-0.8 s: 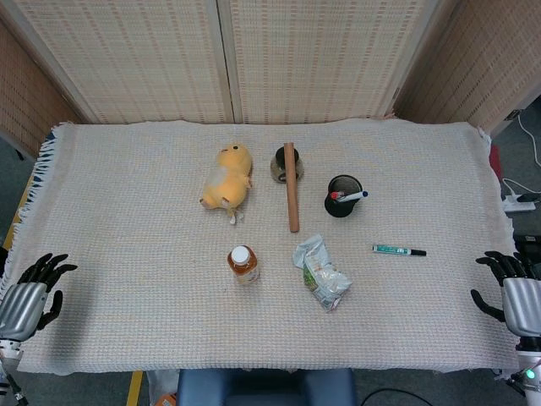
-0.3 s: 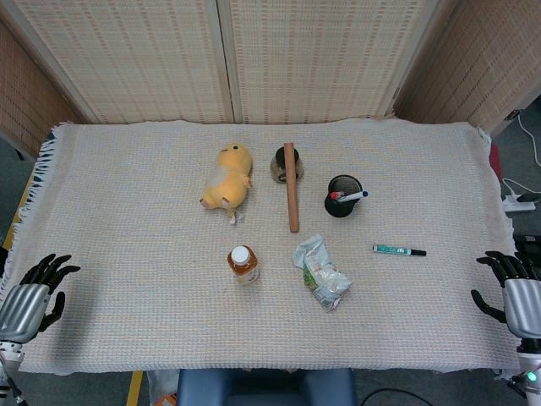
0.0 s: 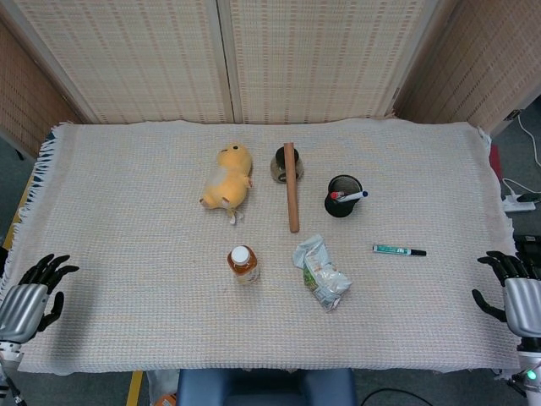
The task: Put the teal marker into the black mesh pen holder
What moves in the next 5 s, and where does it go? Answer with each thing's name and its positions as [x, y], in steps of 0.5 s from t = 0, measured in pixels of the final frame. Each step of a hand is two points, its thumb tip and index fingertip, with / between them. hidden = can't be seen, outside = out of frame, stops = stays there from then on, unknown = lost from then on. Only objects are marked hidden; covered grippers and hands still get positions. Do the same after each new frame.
teal marker: [399, 250] [399, 250] [399, 250] [399, 250] [399, 250] [399, 251] [396, 247] [384, 229] [372, 196] [361, 178] [347, 185]
right hand: [474, 291]/[478, 260] [446, 274]/[445, 235] [418, 266]/[414, 234] [394, 260]/[389, 235] [384, 262]/[380, 242] [384, 258]/[382, 243] [380, 251]/[380, 240] [367, 232]/[368, 221] [355, 197]/[358, 185] [349, 176]/[351, 165] [340, 186]/[338, 163]

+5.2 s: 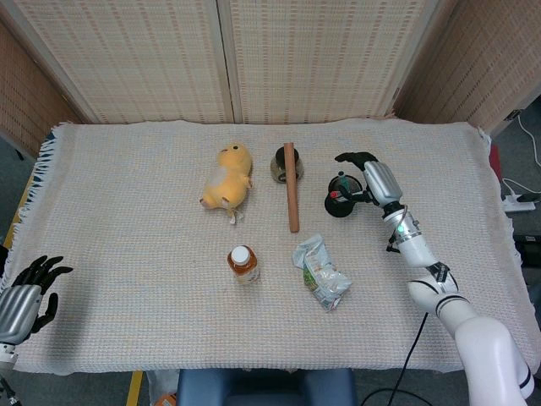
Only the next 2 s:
right hand: [341, 189]/[336, 159] [347, 191]/[342, 158] [425, 251]/[424, 224] [470, 286]/[472, 262] [472, 288]/[474, 266]

